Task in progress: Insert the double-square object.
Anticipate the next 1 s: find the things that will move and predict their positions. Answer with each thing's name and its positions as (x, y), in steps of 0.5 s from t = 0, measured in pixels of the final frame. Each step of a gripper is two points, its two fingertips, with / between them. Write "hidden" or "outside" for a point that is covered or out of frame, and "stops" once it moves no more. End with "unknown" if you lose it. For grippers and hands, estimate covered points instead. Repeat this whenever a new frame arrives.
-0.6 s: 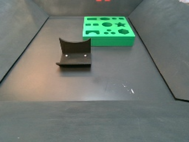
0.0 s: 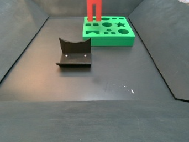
red double-square peg: (94, 7) (92, 11) (92, 14)
robot gripper: outside (84, 7)/(100, 6) (84, 13)/(100, 12)

